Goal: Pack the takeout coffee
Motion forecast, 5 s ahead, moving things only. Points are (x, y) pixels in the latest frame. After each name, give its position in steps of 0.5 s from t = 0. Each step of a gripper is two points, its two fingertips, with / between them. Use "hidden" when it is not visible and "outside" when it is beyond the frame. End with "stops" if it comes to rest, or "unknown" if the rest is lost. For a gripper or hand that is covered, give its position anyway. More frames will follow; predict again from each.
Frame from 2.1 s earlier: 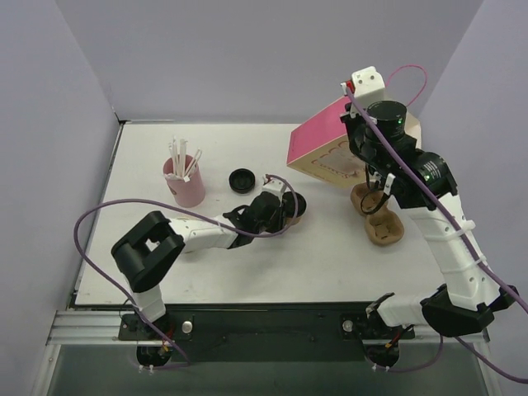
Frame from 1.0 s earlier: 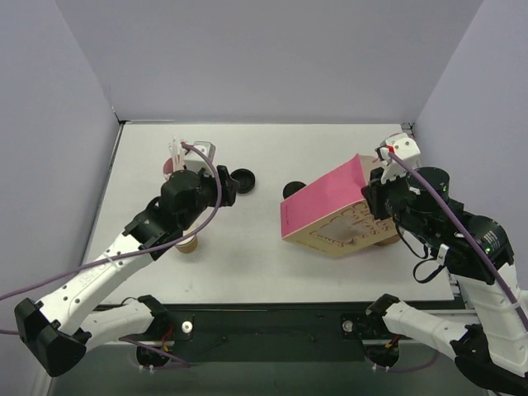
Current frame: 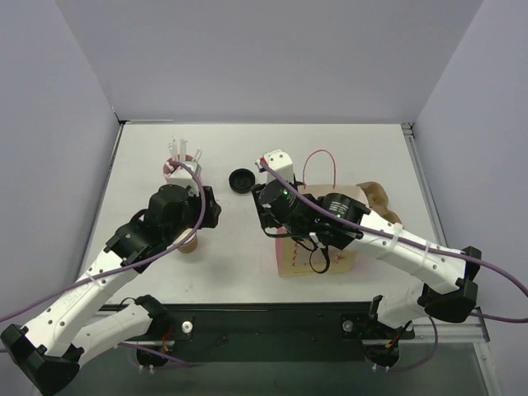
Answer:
pink and tan paper bag: (318, 232) (318, 232) (318, 232) (308, 230) (297, 228) (279, 225) stops
robot's left gripper: (199, 206)/(220, 207) (234, 205)/(251, 207) (265, 212)/(282, 217) (274, 213)/(280, 215) (258, 202)/(258, 202) (229, 202)/(243, 204) (187, 199)/(216, 209) (185, 232)/(210, 237) (185, 224)/(213, 228) (188, 220)/(217, 226) (187, 219)/(216, 227)
robot's right gripper: (263, 209)/(276, 204) (303, 196)/(319, 191) (320, 204)/(336, 199) (325, 207)/(341, 202) (327, 206)/(344, 201) (329, 203)/(346, 199) (364, 177)/(380, 180) (375, 187)/(387, 195) (374, 203)/(385, 214) stops

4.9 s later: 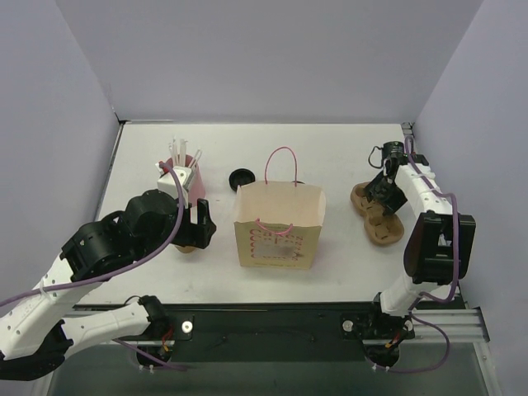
brown pulp cup carrier: (377, 214) (377, 214) (377, 214) (377, 214) (377, 214) (377, 214) (378, 211) (378, 211) (378, 211) (378, 209) (383, 195)

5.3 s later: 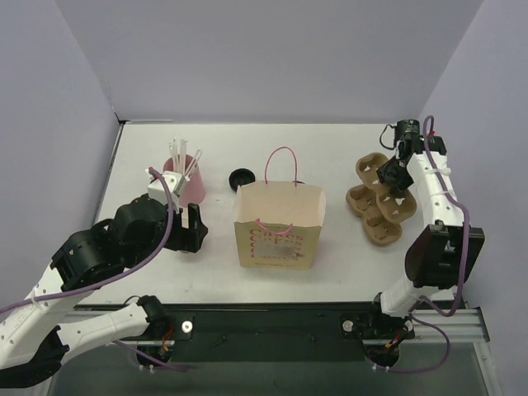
pink and tan paper bag: (279, 225) (279, 225) (279, 225) (279, 225) (279, 225) (281, 225) (284, 223) (285, 223) (291, 227) (294, 228) (300, 231)
brown pulp cup carrier: (386, 187) (352, 169) (301, 167) (281, 179) (284, 192) (283, 200) (285, 202) (285, 201) (291, 209) (294, 211) (302, 214)
robot's left gripper: (179, 221)/(208, 229) (184, 219)/(212, 226) (188, 213)/(215, 215) (190, 212)/(215, 212) (192, 213)/(217, 213) (192, 213)/(217, 213) (192, 214)/(216, 213) (192, 214)/(216, 214) (193, 215)/(217, 215) (201, 209)/(225, 210) (223, 197)/(244, 199)
robot's right gripper: (384, 185)/(390, 191) (345, 119)/(353, 123) (283, 154)/(291, 157) (275, 182)/(283, 185) (282, 195)/(292, 197) (279, 201)/(288, 202) (277, 202)/(287, 203) (278, 198)/(288, 198) (287, 208)/(296, 209) (291, 206)/(301, 207) (301, 217)/(310, 218)

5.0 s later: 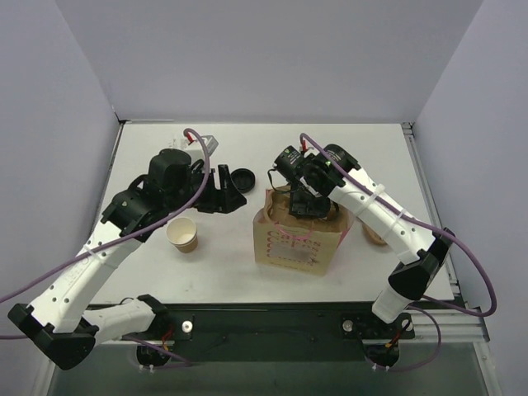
pink and tan paper bag: (301, 232) (302, 232) (302, 232) (302, 233) (304, 233) (309, 233) (308, 233) (307, 233) (310, 233) (309, 233) (274, 227)
robot's left gripper: (226, 199)/(246, 200) (244, 201)/(261, 207) (246, 206)/(263, 214) (241, 205)/(260, 211) (241, 204)/(260, 210) (223, 194)/(245, 199) (212, 197)/(235, 201) (210, 196)/(234, 200) (242, 195)/(263, 202) (265, 200)/(277, 204) (244, 196)/(244, 196)
robot's right gripper: (301, 217)/(310, 218) (302, 217)/(311, 217) (302, 216)/(311, 216) (302, 215)/(312, 215) (305, 216)/(315, 216) (306, 225)/(315, 224) (300, 231)/(311, 231) (295, 229)/(321, 229) (299, 198)/(325, 200) (332, 183)/(358, 186) (331, 170)/(357, 173)

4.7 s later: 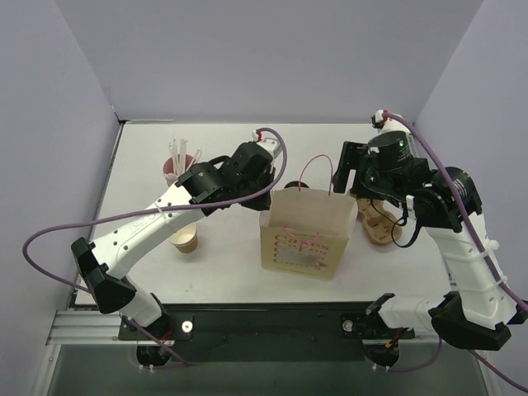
pink and tan paper bag: (307, 233) (256, 224) (246, 226) stops
coffee cup with black lid: (297, 198) (297, 198) (297, 198) (297, 198) (298, 198) (299, 198) (306, 200) (314, 201) (321, 172) (310, 158) (283, 182)
robot's left gripper: (268, 202)/(268, 202) (221, 194)/(221, 194) (206, 198)/(222, 201) (188, 191)/(217, 195) (179, 190)/(210, 193) (177, 189)/(207, 192) (177, 189)/(207, 192) (189, 192)/(213, 194) (187, 204)/(206, 205) (202, 193)/(211, 193) (203, 195)/(213, 196)
robot's right gripper: (335, 181)/(362, 183) (331, 160)/(356, 165) (301, 172)/(324, 174) (285, 191)/(308, 187) (287, 195)/(309, 189) (289, 194)/(308, 190) (296, 195)/(315, 191) (304, 198)/(323, 194) (317, 168)/(339, 166) (313, 157)/(337, 151) (272, 192)/(292, 177)

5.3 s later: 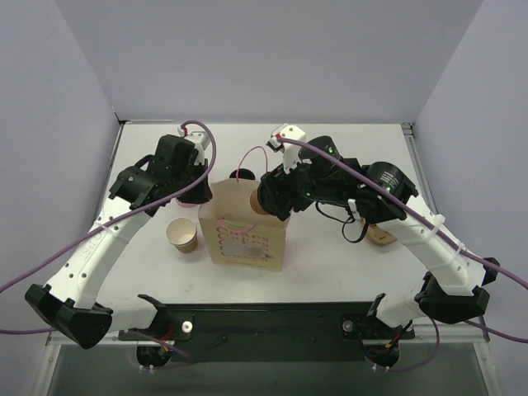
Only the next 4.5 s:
pink and tan paper bag: (246, 225) (248, 223) (250, 220) (251, 219) (251, 220) (250, 220) (254, 219) (257, 220) stops
robot's left gripper: (211, 196)/(211, 196) (229, 186)/(229, 186) (206, 209)/(221, 211) (191, 218)/(210, 220) (189, 213)/(208, 215) (207, 215)/(208, 215) (212, 219)/(212, 219) (213, 226)/(213, 226) stops
robot's right gripper: (269, 204)/(287, 188) (272, 215)/(287, 194) (265, 240)/(277, 217) (262, 241)/(274, 219) (262, 240)/(274, 218) (259, 236)/(270, 214) (260, 238)/(266, 216) (259, 239)/(263, 217) (253, 228)/(257, 207) (253, 219)/(257, 199)

